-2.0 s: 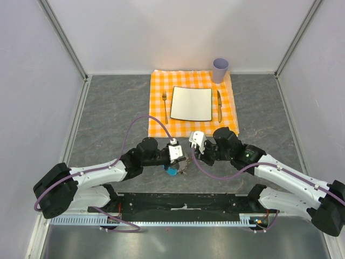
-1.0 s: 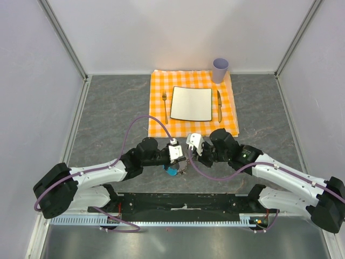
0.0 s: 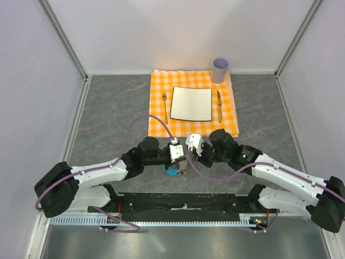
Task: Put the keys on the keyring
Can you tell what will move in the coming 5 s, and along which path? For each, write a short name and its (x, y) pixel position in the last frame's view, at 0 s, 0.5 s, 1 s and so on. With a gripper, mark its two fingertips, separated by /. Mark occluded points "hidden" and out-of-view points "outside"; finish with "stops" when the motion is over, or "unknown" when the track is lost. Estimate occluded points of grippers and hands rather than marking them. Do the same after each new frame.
robot's left gripper: (186, 158)/(186, 158) (186, 158)/(186, 158) (186, 158)/(186, 158) (186, 159)/(186, 159) (186, 160)/(186, 160) (187, 162)/(187, 162) (186, 158)/(186, 158) (187, 164)/(188, 167) (179, 164)/(182, 168) (169, 151)/(173, 154) (185, 164)/(190, 169)
robot's right gripper: (193, 159)/(193, 159) (193, 158)/(193, 158) (193, 158)/(193, 158) (193, 159)/(193, 159) (193, 161)/(193, 161) (192, 161)/(192, 161) (193, 160)/(193, 160) (205, 146)/(205, 146) (212, 141)/(212, 141) (213, 140)/(213, 140) (219, 137)/(219, 137)

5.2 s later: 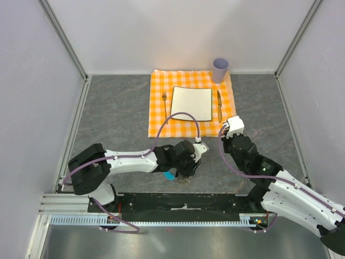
robot's left gripper: (191, 169)/(194, 174) (192, 164)/(195, 167) (192, 165)/(195, 167) (190, 164)/(192, 167) (190, 165)/(190, 165) (185, 160)/(187, 162) (184, 161)/(186, 164) (183, 163)/(185, 164) (183, 164)/(183, 164) (179, 160)/(179, 160) (186, 157)/(186, 157)
robot's right gripper: (225, 134)/(225, 134) (226, 134)/(226, 134) (226, 134)/(226, 134) (226, 134)/(226, 134) (225, 134)/(225, 134) (224, 134)/(224, 134) (223, 135)/(223, 135) (223, 135)/(223, 135) (223, 135)/(223, 135) (218, 135)/(218, 135) (198, 149)/(198, 149)

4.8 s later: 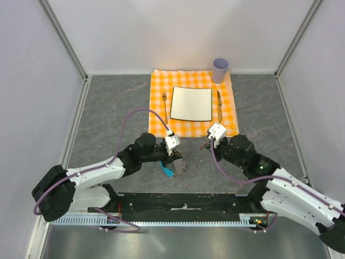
large keyring with blue handle: (172, 163) (181, 165) (182, 165) (181, 165) (171, 163) (160, 157) (164, 161) (173, 163) (176, 165) stops
key with red tag: (203, 146) (194, 154) (192, 158) (194, 157) (207, 139) (211, 138) stops
robot's left gripper: (182, 156)/(182, 156) (187, 157)/(187, 157) (187, 157)/(187, 157) (187, 158)/(187, 158) (182, 159)/(182, 159) (156, 144)/(156, 144) (175, 156)/(175, 156) (188, 166)/(188, 166) stops
robot's right gripper: (205, 145)/(205, 145) (194, 153)/(194, 153) (193, 158)/(193, 158) (192, 159)/(192, 159) (210, 137)/(210, 137) (215, 134)/(215, 134) stops

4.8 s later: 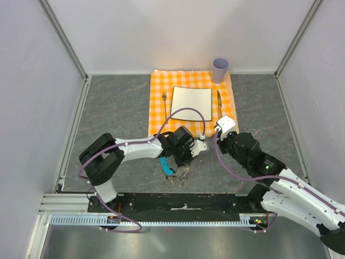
large keyring with blue handle: (175, 166) (175, 166) (174, 167) (175, 167) (177, 166) (178, 164) (179, 163) (181, 162) stops
key with red tag: (213, 137) (213, 137) (213, 137) (213, 137) (209, 140) (203, 149) (196, 158) (193, 159) stops
robot's left gripper: (189, 164)/(189, 165) (189, 165)/(189, 166) (188, 166)/(188, 166) (187, 167)/(187, 167) (186, 165)/(186, 165) (185, 160)/(185, 160) (185, 157)/(185, 157) (187, 160)/(187, 160) stops
robot's right gripper: (216, 134)/(216, 134) (216, 134)/(216, 134) (216, 134)/(216, 134) (216, 134)/(216, 134) (214, 134)/(214, 134) (203, 149)/(203, 149) (196, 158)/(196, 158) stops

